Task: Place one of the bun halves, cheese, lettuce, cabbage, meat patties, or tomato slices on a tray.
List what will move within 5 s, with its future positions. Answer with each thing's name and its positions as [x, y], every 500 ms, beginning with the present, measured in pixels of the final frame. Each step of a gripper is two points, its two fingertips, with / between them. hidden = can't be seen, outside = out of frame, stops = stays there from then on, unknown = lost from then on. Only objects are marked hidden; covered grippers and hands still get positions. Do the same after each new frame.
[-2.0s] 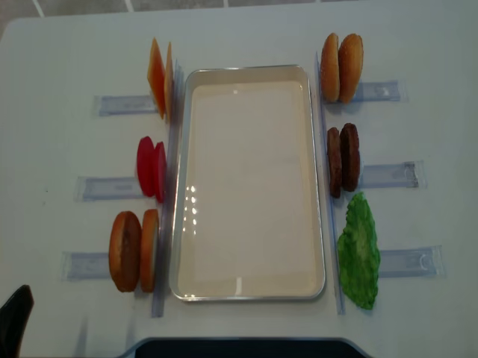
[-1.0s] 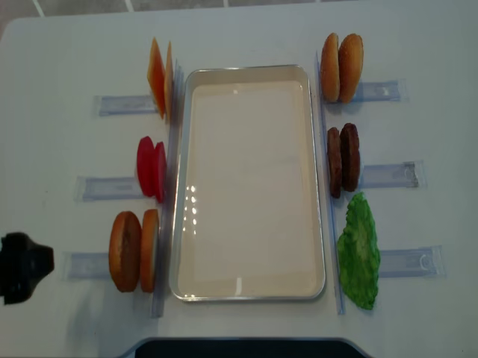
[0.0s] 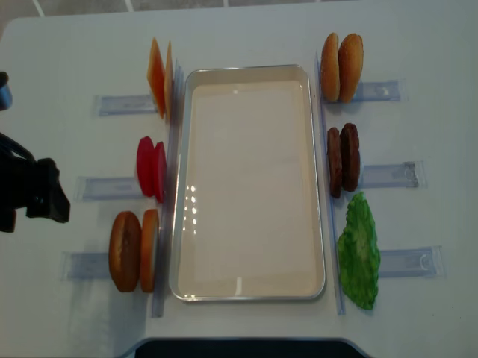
bun half with pale cut face: [149, 251] [149, 251] [149, 251] [149, 251] [149, 251] [149, 251] [148, 251] [145, 252] [146, 230] [205, 179] [263, 163]
black robot gripper: [64, 219]/[9, 229] [65, 217]/[10, 232] [105, 214]/[51, 229] [144, 221]/[92, 233] [171, 232]/[121, 240] [180, 231]/[132, 237] [179, 233]/[135, 238] [163, 240]/[138, 249] [157, 223]/[142, 234] [201, 188]/[196, 186] [248, 180]/[252, 171]

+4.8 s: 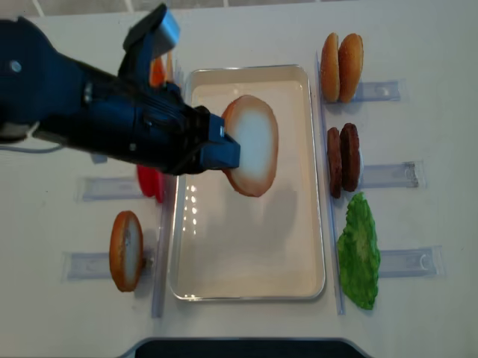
bun half with pale cut face: [250, 145] [267, 178] [268, 196] [263, 210] [260, 218] [259, 222] stops
black robot gripper: [235, 166]/[238, 154] [253, 192]/[258, 184] [255, 208]/[260, 201] [248, 222]/[253, 216] [230, 220]/[236, 211] [191, 183]/[199, 173] [100, 184]/[64, 179] [62, 219]/[18, 215] [52, 268]/[21, 262] [56, 291]/[24, 278] [40, 287]/[6, 280]

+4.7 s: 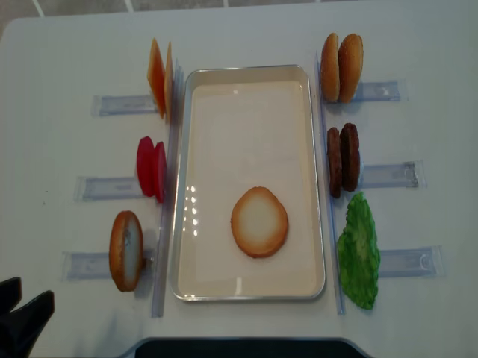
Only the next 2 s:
black robot gripper: [51, 292]/[18, 279] [34, 285]/[1, 281] [24, 287]/[0, 283] [19, 287]/[0, 283] [19, 287]/[0, 283]

